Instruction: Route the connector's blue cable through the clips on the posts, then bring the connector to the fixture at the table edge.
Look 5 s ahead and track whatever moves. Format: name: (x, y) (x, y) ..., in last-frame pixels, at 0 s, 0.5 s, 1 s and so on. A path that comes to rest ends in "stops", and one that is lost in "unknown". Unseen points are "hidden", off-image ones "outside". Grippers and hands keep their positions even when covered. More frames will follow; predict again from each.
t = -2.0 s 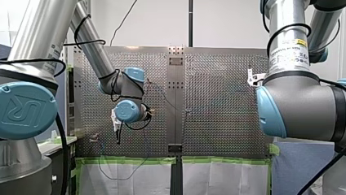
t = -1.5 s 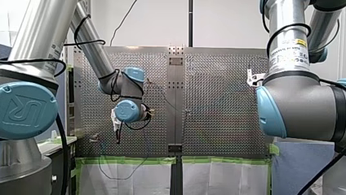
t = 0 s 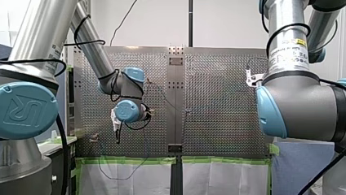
robot's right gripper: (256, 82) (257, 82) (259, 82) (263, 82) (267, 82) (272, 81) (269, 72) (258, 71) (247, 81) (234, 87) (217, 89)

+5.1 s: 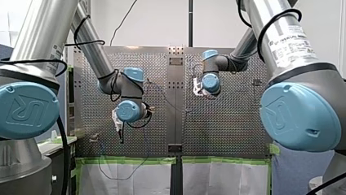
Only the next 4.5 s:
robot's left gripper: (147, 111) (145, 112) (135, 113) (129, 113) (133, 113) stops
robot's right gripper: (215, 90) (205, 98) (193, 106) (194, 113) (189, 113) stops

